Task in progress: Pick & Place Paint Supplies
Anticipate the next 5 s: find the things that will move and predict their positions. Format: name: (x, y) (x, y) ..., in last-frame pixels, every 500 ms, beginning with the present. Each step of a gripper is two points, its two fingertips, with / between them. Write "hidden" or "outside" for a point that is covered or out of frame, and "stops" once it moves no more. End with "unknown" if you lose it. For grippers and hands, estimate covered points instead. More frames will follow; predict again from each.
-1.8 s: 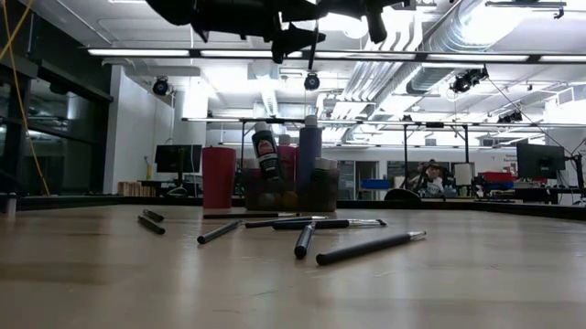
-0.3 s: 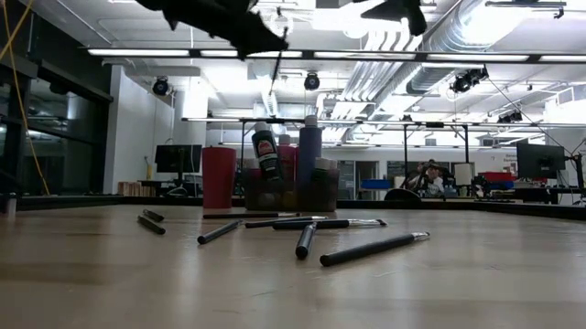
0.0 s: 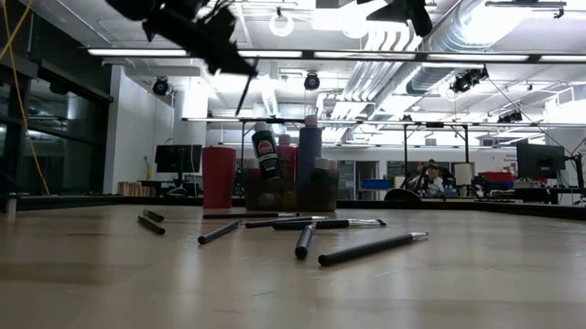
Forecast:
slim black paintbrush: (247, 87) (227, 120) hidden hidden hidden hidden hidden hidden hidden hidden hidden
black paintbrush with silver ferrule: (373, 249) (372, 249) (372, 249) (373, 249) (373, 249) (373, 249) (373, 249) (373, 249) (373, 249) (373, 249) (404, 251)
robot's left gripper: (258, 72)/(258, 72) (237, 109)/(237, 109) (228, 123)/(231, 122) (231, 121)/(235, 119) (238, 104)/(239, 101) (235, 84)/(235, 80) (235, 83)/(235, 79) (235, 83)/(235, 80) (235, 86)/(234, 82) (234, 88)/(234, 84) (233, 90)/(232, 87)
robot's right gripper: (356, 2)/(363, 18) (356, 4)/(363, 20) (356, 1)/(364, 18) outside/(369, 23) (350, 38)/(374, 64) (372, 158)/(413, 177) (383, 165)/(427, 179) (388, 168)/(433, 172) (400, 205)/(449, 207) (412, 234)/(459, 236) (426, 239)/(432, 240)

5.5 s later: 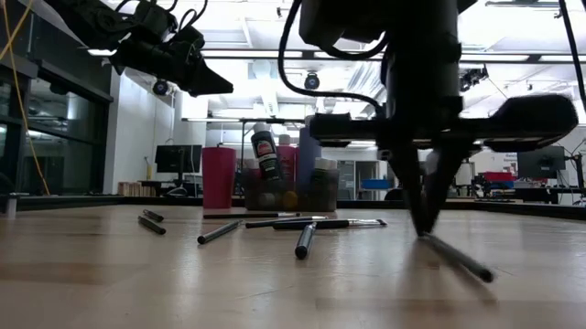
black paintbrush with silver ferrule: (455, 256) (383, 161) (323, 88) (281, 48) (276, 48) (270, 49) (270, 50) (258, 63) (228, 93) (218, 117) (213, 138)
robot's left gripper: (233, 90)/(232, 87) (234, 85)/(232, 79) (246, 61)/(241, 49) (271, 50)/(263, 23) (278, 44)/(274, 18) (278, 35)/(276, 22) (276, 29)/(276, 27) (270, 40)/(270, 40) (236, 75)/(236, 75) (223, 108)/(223, 108) (218, 113)/(220, 112)
robot's right gripper: (414, 233)/(414, 233) (355, 137)/(355, 137) (301, 53)/(301, 53) (278, 15)/(278, 15) (267, 12)/(267, 12) (267, 14)/(268, 14) (267, 14)/(267, 14) outside/(292, 8) outside/(312, 3) outside/(315, 6) outside/(316, 9)

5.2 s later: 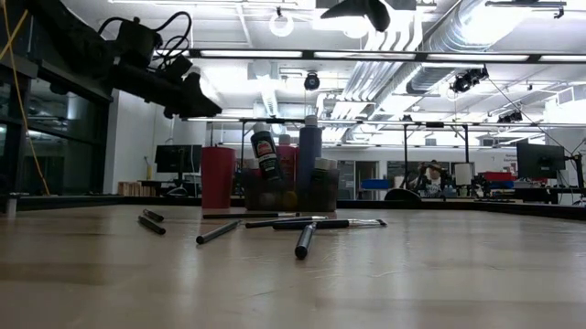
black paintbrush with long ferrule: (329, 224) (329, 224) (329, 224) (329, 224) (329, 224) (328, 224) (324, 223) (325, 159) (317, 99) (295, 70) (256, 52)
robot's left gripper: (217, 114)/(222, 111) (219, 109)/(224, 105) (222, 103)/(226, 98) (224, 100)/(227, 94) (224, 99)/(226, 92) (224, 99)/(226, 93) (224, 99)/(226, 93) (231, 75)/(230, 68) (243, 29)/(236, 28) (245, 14)/(239, 23) (252, 26)/(246, 48)
robot's right gripper: outside/(318, 15) (327, 36)/(345, 55) (351, 89)/(382, 102) (371, 139)/(370, 147) (394, 211)/(375, 210) (388, 235)/(377, 233) (383, 237)/(382, 237) (399, 165)/(399, 165) (398, 78)/(398, 78) (339, 54)/(339, 55) (279, 35)/(279, 36)

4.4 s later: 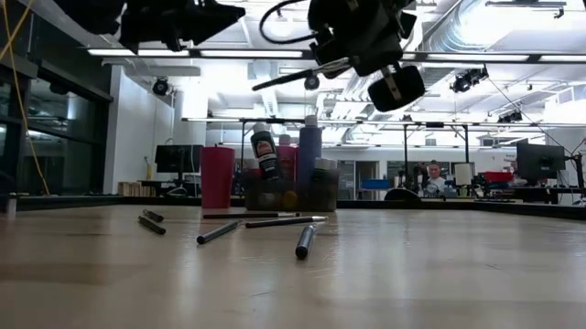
black paintbrush with long ferrule: (305, 74) (256, 53) (253, 50) (250, 48) (247, 45) (237, 62) (231, 79) (227, 102) (223, 122) (223, 125) (223, 128)
robot's left gripper: (245, 12)/(237, 18) (252, 24)/(246, 44) (258, 38)/(250, 62) (256, 55)/(255, 57) (249, 59)/(248, 61) (230, 72)/(230, 72) (237, 85)/(237, 85) (233, 110)/(233, 110) (226, 129)/(226, 128) stops
robot's right gripper: (355, 54)/(356, 54) (283, 41)/(283, 42) (272, 25)/(272, 25) (270, 22)/(270, 23) (272, 25)/(272, 25) (272, 27)/(272, 27) (271, 31)/(271, 31) stops

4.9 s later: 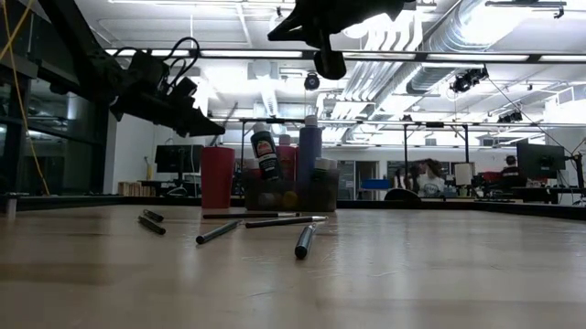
thin black paintbrush: (285, 221) (285, 221) (285, 221) (285, 221) (285, 221) (285, 221) (285, 221) (285, 221) (299, 221) (318, 216) (314, 175)
robot's left gripper: (224, 132)/(225, 131) (226, 126)/(227, 125) (226, 107)/(227, 105) (227, 104)/(226, 103) (227, 103)/(226, 102) (227, 103)/(226, 102) (227, 104)/(226, 102) (226, 107)/(226, 105) (226, 107)/(225, 106) (226, 107)/(225, 105) (227, 103)/(225, 99)
robot's right gripper: (270, 34)/(270, 34) (285, 59)/(285, 59) (325, 103)/(325, 103) (325, 120)/(325, 120) (320, 172)/(325, 174) (314, 191)/(338, 198) (317, 210)/(337, 215) (319, 224)/(335, 228) (334, 228)/(334, 228) (334, 219)/(334, 219) (315, 162)/(315, 163)

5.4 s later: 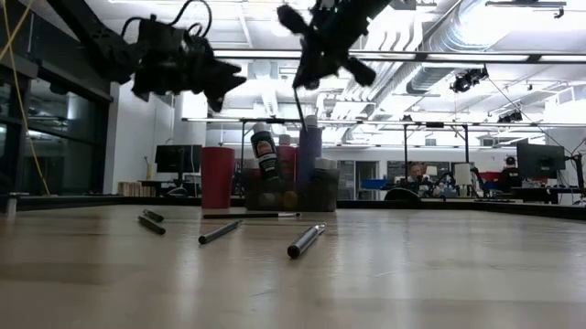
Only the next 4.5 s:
thin black paintbrush: (300, 110) (278, 58) (273, 52) (274, 53) (271, 59) (262, 78) hidden hidden hidden hidden
robot's left gripper: (245, 80)/(240, 71) (271, 46)/(264, 24) (277, 46)/(272, 24) (279, 39)/(277, 28) (278, 35)/(278, 33) (259, 62)/(259, 62) (234, 99)/(234, 99) (231, 120)/(233, 118) stops
robot's right gripper: (293, 86)/(293, 86) (276, 25)/(276, 25) (272, 15)/(272, 15) (272, 20)/(272, 21) (272, 21)/(273, 21) outside/(294, 9) outside/(305, 13) (305, 23)/(319, 43) (314, 48)/(338, 70) (305, 110)/(343, 129)

